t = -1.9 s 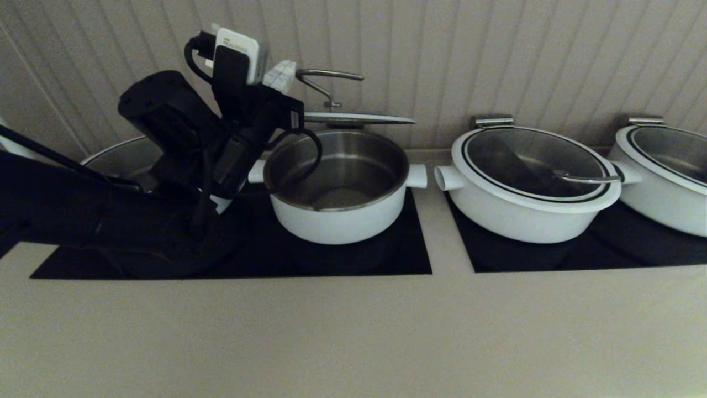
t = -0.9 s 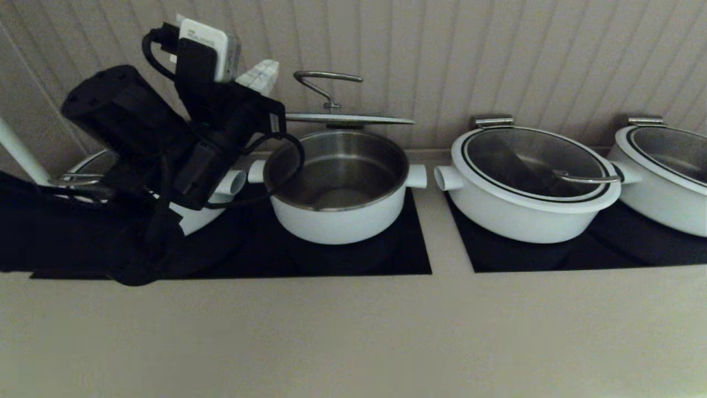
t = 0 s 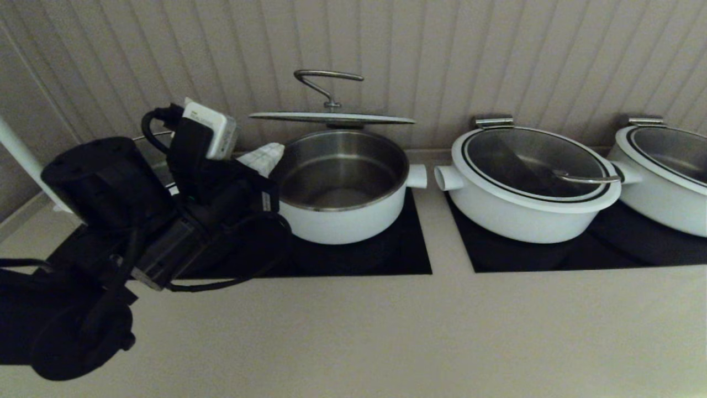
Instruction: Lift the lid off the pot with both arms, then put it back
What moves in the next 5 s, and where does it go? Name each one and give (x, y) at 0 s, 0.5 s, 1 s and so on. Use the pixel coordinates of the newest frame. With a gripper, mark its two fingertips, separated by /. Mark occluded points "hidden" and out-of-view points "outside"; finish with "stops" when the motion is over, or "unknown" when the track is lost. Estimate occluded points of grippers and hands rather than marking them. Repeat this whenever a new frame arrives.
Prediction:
glass pot lid with white rim and metal handle: (333, 117) (333, 117) (333, 117) (333, 117) (333, 114) (333, 109) (333, 102) (333, 94) (333, 84) (333, 84) (333, 92)
robot's left gripper: (280, 143)/(282, 144) (301, 146)/(302, 147) (307, 134)/(309, 135) (305, 119)/(307, 120) (304, 112)/(306, 112) (304, 100)/(306, 101) (298, 84)/(300, 85) (293, 68)/(295, 68) (295, 55)/(297, 56) (285, 22)/(287, 22) (281, 21)/(283, 22)

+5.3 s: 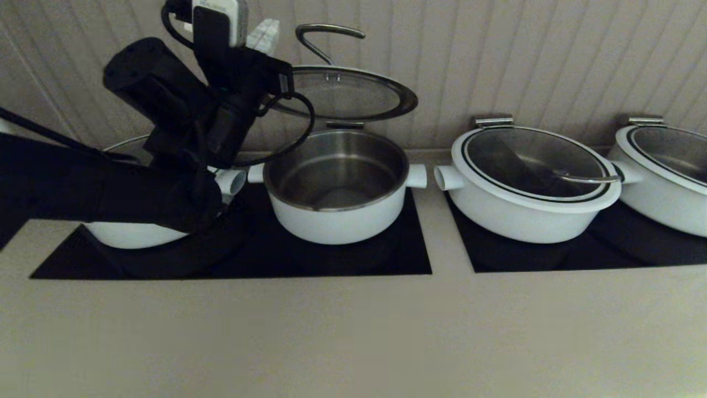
robot's left gripper: (272, 18)/(275, 19) (240, 20)/(242, 21) (175, 37)/(178, 39) outside (159, 22)/(161, 24) (212, 62)/(214, 63) (262, 55)/(264, 56) (278, 56)/(280, 58) (288, 72)/(289, 74) (283, 40)/(285, 41) (290, 32)/(292, 34)

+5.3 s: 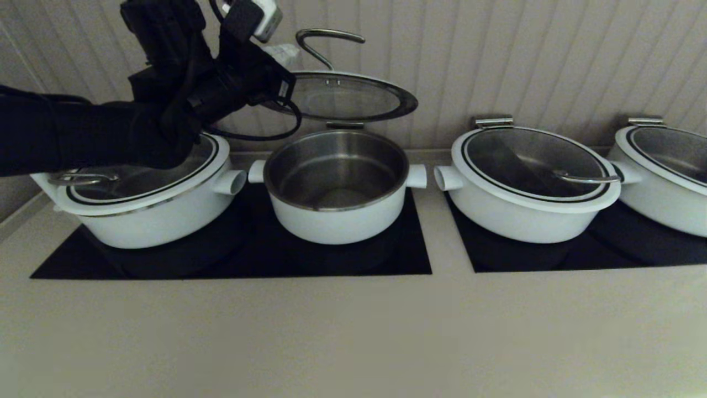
glass pot lid with white rim and metal handle: (333, 95) (333, 106) (333, 114) (333, 124) (334, 131) (334, 137) (335, 143) (335, 152) (336, 161) (336, 166) (336, 168)
robot's left gripper: (297, 46)/(298, 47) (297, 69)/(299, 70) (297, 80)/(299, 82) (299, 97)/(301, 98) (301, 111)/(302, 112) (300, 121)/(302, 122) (301, 127)/(302, 129) (302, 146)/(303, 147) (305, 148)/(307, 149) (310, 173)/(311, 174) (311, 183)/(312, 184)

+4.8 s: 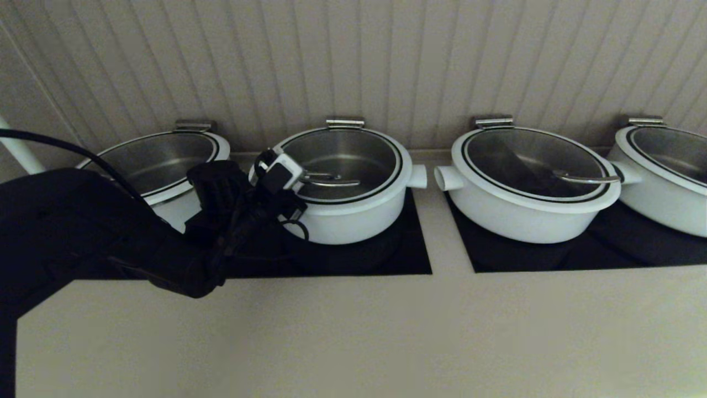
robot's left gripper: (311, 181)/(312, 182) (308, 186)/(309, 187) (295, 195)/(296, 196) (246, 207)/(248, 208) (113, 209)/(117, 210) outside outside outside outside outside outside

